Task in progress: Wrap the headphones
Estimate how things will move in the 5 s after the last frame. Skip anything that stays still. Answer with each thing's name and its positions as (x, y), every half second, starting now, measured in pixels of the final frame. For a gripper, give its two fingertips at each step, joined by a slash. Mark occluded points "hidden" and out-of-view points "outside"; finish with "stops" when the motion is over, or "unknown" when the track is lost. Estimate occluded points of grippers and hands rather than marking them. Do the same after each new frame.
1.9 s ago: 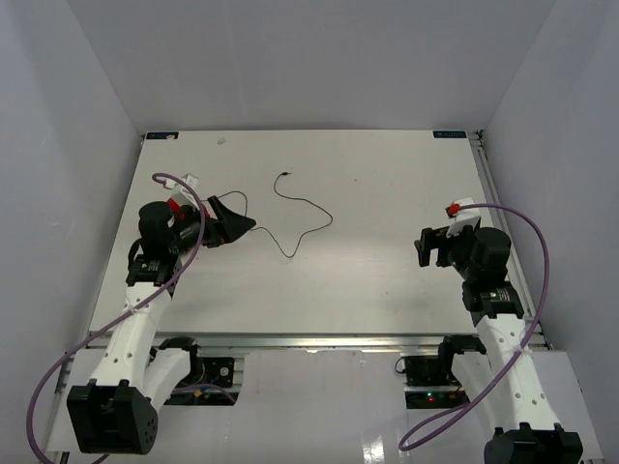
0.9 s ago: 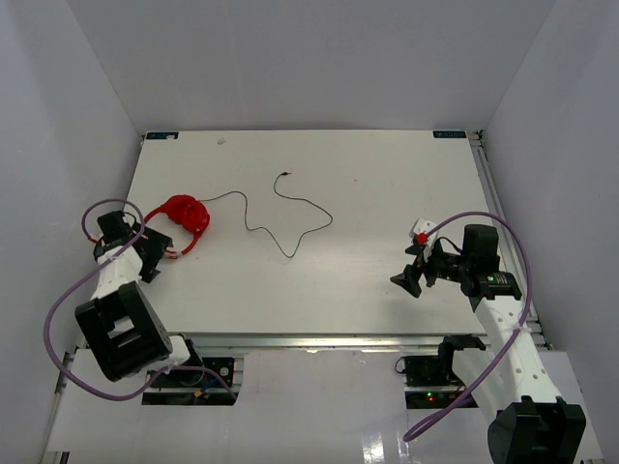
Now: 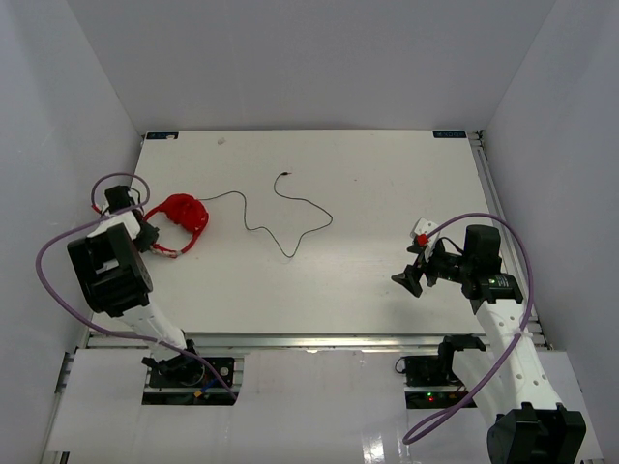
red headphones: (178, 223) (272, 197) (295, 179) (296, 161) (288, 142) (268, 118) (280, 115) (317, 174) (344, 221) (368, 251) (380, 237)
black headphone cable: (280, 216) (309, 217) (332, 213) (343, 202) (350, 188) (331, 177) (332, 178) (367, 207) (379, 217) (381, 222) (381, 216)
robot's left gripper: (149, 247)/(154, 242) (236, 210)/(236, 209) (272, 193)/(272, 193) (270, 180)/(271, 180) (261, 152)/(262, 152) (235, 131)/(236, 131) (236, 125)/(237, 124) (277, 179)/(277, 179) (318, 217)/(319, 218) (340, 235)/(341, 235) (339, 227)/(339, 227)
robot's right gripper: (392, 276)/(406, 250) (390, 275)/(402, 247) (377, 231)/(388, 206) (345, 221)/(351, 194) (309, 240)/(310, 217) (310, 247)/(310, 242) (324, 228)/(324, 227) (402, 229)/(402, 229) (390, 216)/(390, 215) (389, 200)/(389, 200) (400, 206)/(400, 206)

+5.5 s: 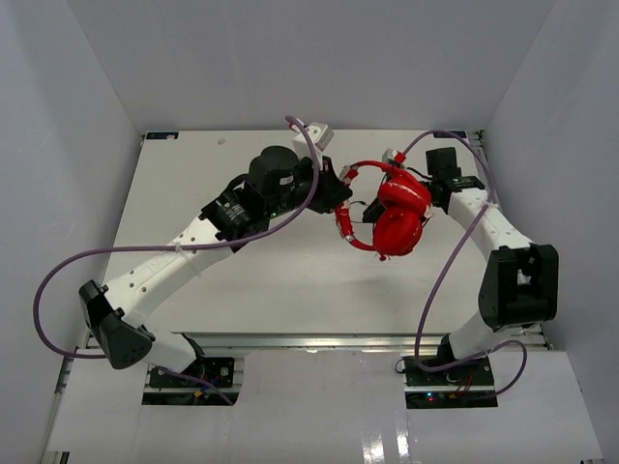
red headphones: (386, 210) (368, 146) (339, 114) (299, 96) (291, 102) (304, 171) (339, 248) (366, 259) (386, 260) (386, 245) (386, 246)
black headphone cable: (379, 206) (365, 178) (347, 166) (325, 162) (308, 172) (328, 201) (352, 228) (367, 236) (379, 242) (380, 238) (381, 233)
robot's left gripper: (351, 191)/(351, 191) (346, 145)/(346, 145) (288, 107)/(289, 106) (253, 94)/(253, 93) (245, 114)/(245, 114) (266, 183)/(267, 183) (305, 243)/(306, 243) (339, 243)/(339, 243) (356, 252)/(357, 252) (351, 227)/(352, 227) (354, 241)/(354, 241)
robot's right gripper: (361, 219)/(362, 214) (336, 231)/(335, 221) (340, 251)/(339, 243) (343, 254)/(343, 246) (341, 257)/(341, 257) (351, 209)/(351, 208) (367, 178)/(368, 178) (393, 171)/(394, 171) (370, 188)/(370, 188) (361, 204)/(362, 204) (356, 197)/(356, 196)

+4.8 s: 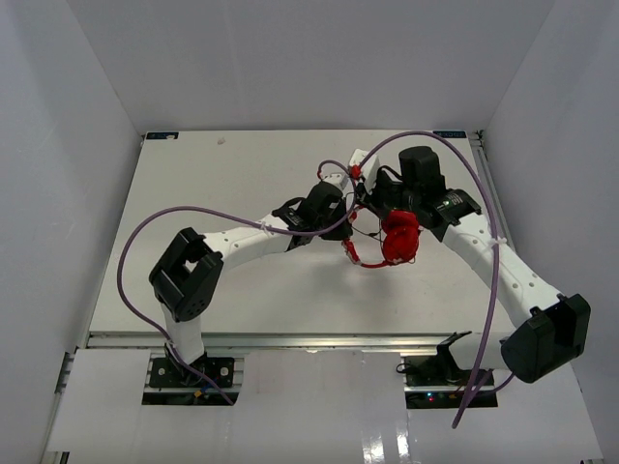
red headphones: (386, 236) (386, 262) (384, 245) (383, 241) (379, 229) (373, 227) (367, 198) (367, 179) (355, 181) (344, 210) (335, 231)
black headphone cable: (381, 232) (380, 235) (390, 222) (385, 227) (384, 214) (388, 213) (391, 209) (373, 197) (363, 194) (354, 215) (349, 235)
robot's left gripper: (351, 233)/(351, 233) (358, 251)/(358, 251) (357, 232)/(357, 232) (360, 228)/(360, 228) (349, 221)/(349, 221) (340, 220)/(340, 220) (339, 205)/(339, 205) (339, 191)/(339, 191) (322, 196)/(322, 196) (310, 224)/(310, 224) (305, 237)/(305, 237)
robot's right gripper: (355, 200)/(355, 200) (378, 179)/(378, 178) (407, 180)/(407, 180) (394, 201)/(394, 201) (404, 190)/(404, 190) (408, 201)/(408, 201) (395, 212)/(396, 212) (375, 225)/(376, 224) (369, 221)/(369, 221) (369, 240)/(369, 239) (361, 263)/(361, 263)

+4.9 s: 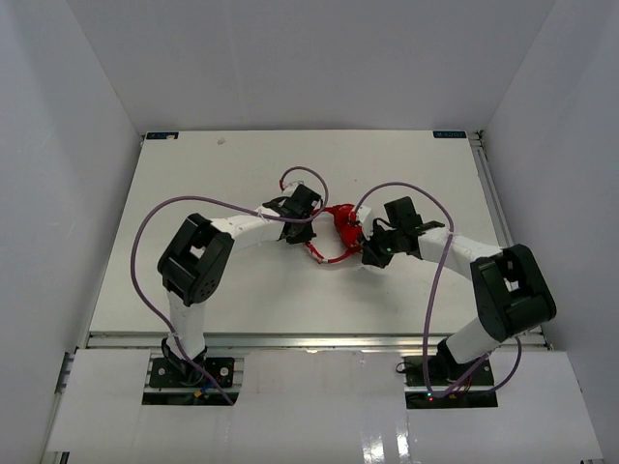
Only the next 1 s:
robot's left gripper: (304, 238)/(305, 238) (299, 235)/(308, 234) (290, 225)/(317, 225)
robot's right gripper: (363, 261)/(363, 261) (357, 264)/(359, 261) (367, 266)/(380, 244)

